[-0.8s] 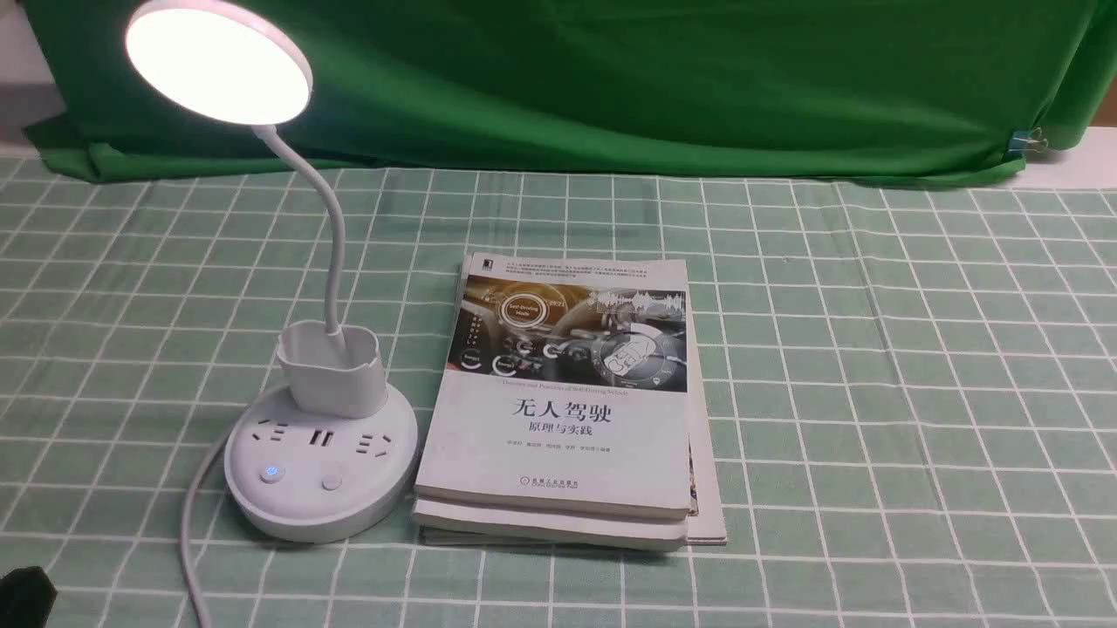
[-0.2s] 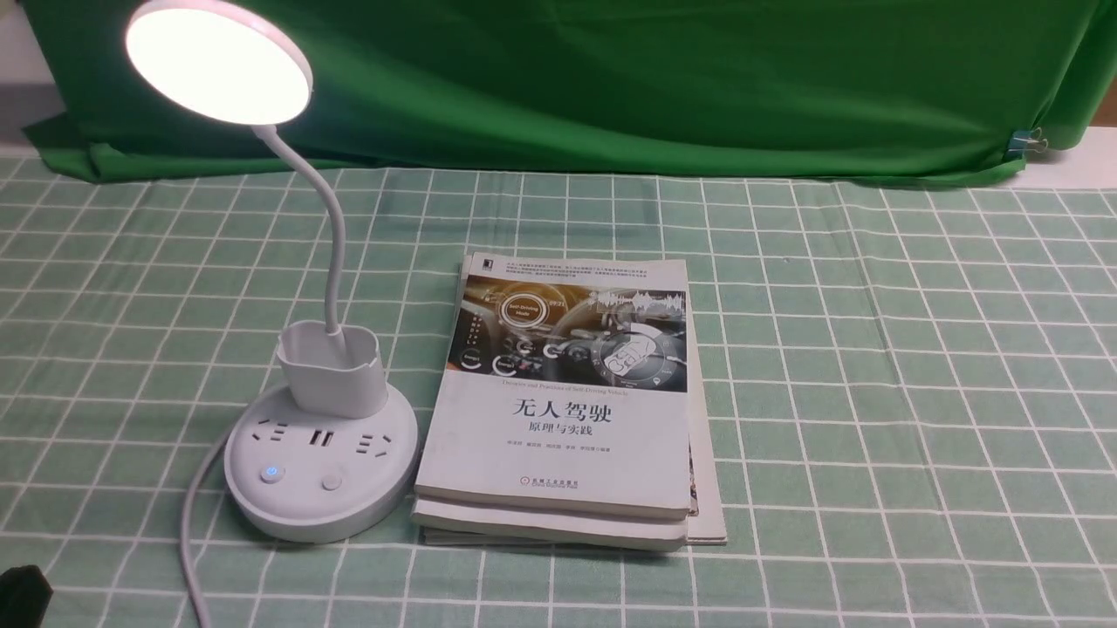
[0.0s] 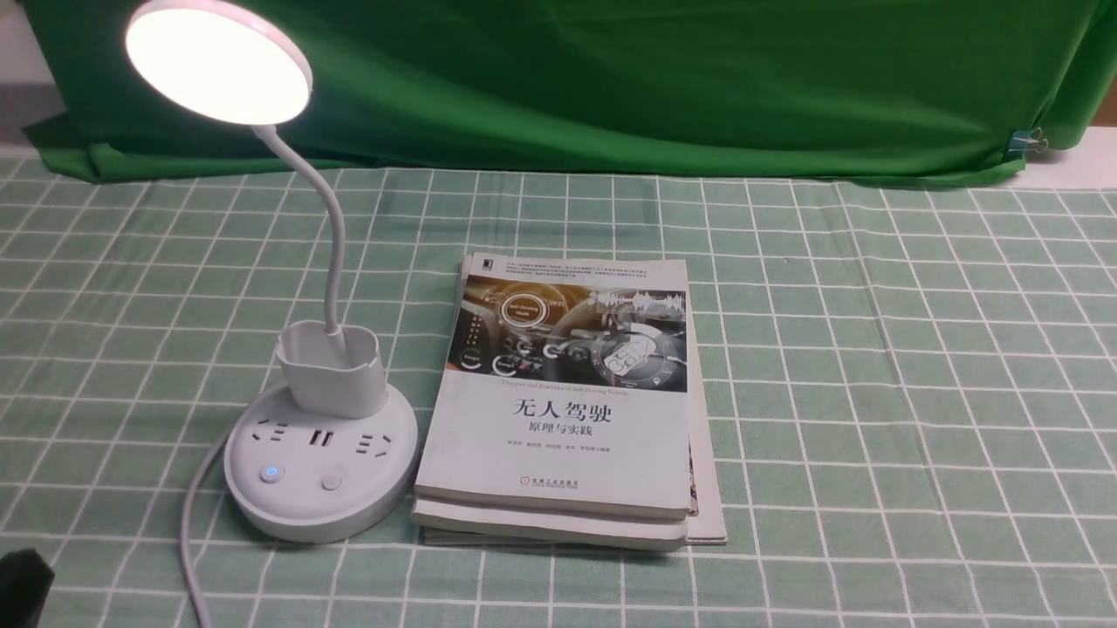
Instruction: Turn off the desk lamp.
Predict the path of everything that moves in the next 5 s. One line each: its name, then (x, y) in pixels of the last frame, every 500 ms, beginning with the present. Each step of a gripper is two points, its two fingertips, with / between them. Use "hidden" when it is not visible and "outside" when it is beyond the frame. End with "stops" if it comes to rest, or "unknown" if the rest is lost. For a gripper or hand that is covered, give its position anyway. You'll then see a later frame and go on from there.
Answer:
robot's left gripper: outside outside (132, 536)/(132, 536) (309, 516)/(309, 516) (350, 483)/(350, 483) (331, 482)/(331, 482) (338, 482)/(338, 482) (336, 452)/(336, 452) (339, 474)/(339, 474) (302, 457)/(302, 457) (130, 480)/(130, 480)

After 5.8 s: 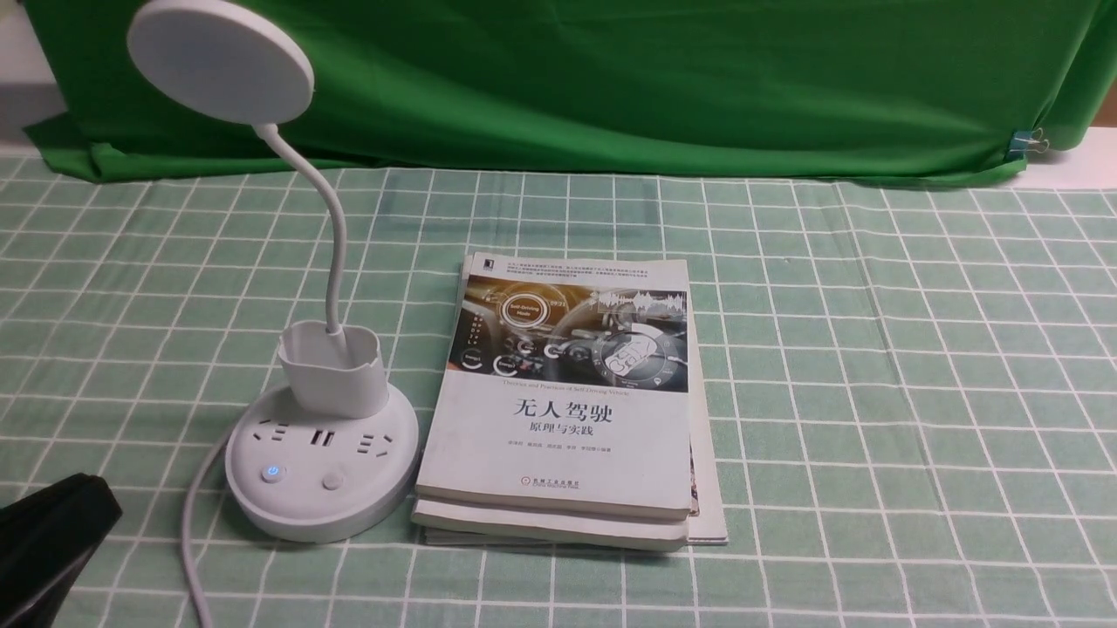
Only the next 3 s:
robot's left gripper: (70, 505)/(70, 505) outside outside outside stops

